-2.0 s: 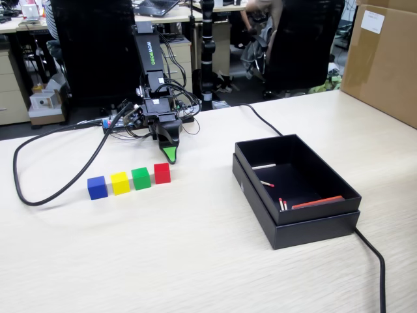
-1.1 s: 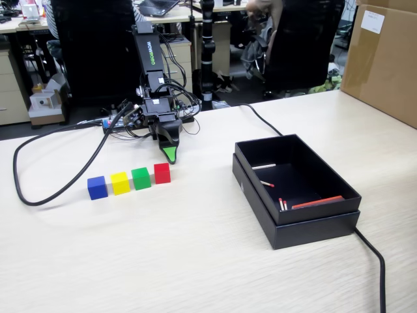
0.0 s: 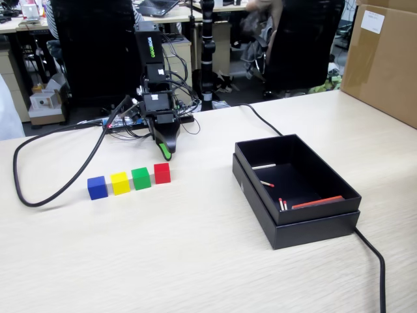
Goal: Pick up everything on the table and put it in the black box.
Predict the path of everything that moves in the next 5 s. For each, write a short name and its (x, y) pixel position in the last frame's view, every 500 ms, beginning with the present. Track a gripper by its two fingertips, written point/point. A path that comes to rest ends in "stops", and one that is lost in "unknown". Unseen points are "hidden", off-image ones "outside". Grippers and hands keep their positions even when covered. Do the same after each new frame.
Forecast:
blue cube: (98, 188) (98, 188) (98, 188) (98, 188) (99, 189) (133, 172) (219, 127) (275, 157) (292, 183) stops
robot gripper: (168, 160)/(173, 153) (145, 168)/(147, 167) (123, 175)/(122, 181) (100, 183)/(97, 196) (98, 188)/(91, 202) (129, 176)/(126, 186) (208, 138)/(219, 139) (265, 167)/(282, 167) (271, 155)/(302, 147) (158, 133)/(171, 135) (121, 166)/(126, 179)

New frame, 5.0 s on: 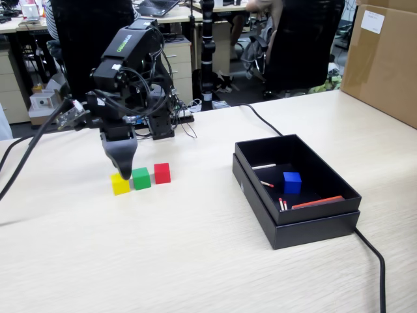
yellow cube: (120, 183) (120, 183) (111, 163) (247, 126) (269, 185) (271, 189) stops
green cube: (141, 179) (141, 179) (141, 179) (141, 179) (141, 179) (141, 179) (141, 179) (141, 178) (150, 177) (197, 173) (244, 169)
red-tipped matchstick: (266, 183) (266, 183) (266, 183) (266, 183) (263, 172) stops
robot gripper: (121, 166)/(126, 179) (120, 182)/(122, 194) (111, 164)/(113, 174) (240, 132)/(258, 134) (257, 167)/(279, 170) (227, 126)/(249, 117) (148, 145)/(160, 152) (139, 173)/(146, 184) (148, 178)/(151, 189) (193, 173)/(203, 181) (239, 168)/(256, 173)

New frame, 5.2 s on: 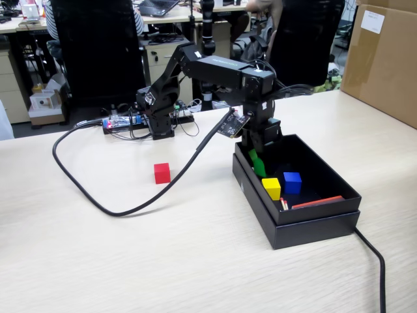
green cube: (263, 167) (267, 173) stops
red cube: (162, 173) (162, 173) (162, 173) (162, 173) (188, 167) (232, 157) (276, 147) (278, 160) (281, 171) stops
robot gripper: (257, 166)/(277, 170) (221, 136)/(239, 135) (177, 142)/(187, 146) (160, 165)/(164, 177) (186, 168)/(193, 178) (227, 159)/(240, 166) (268, 150)/(287, 153) (270, 160)/(292, 164) (262, 168)/(286, 172) (220, 164)/(236, 162) (177, 160)/(185, 153)

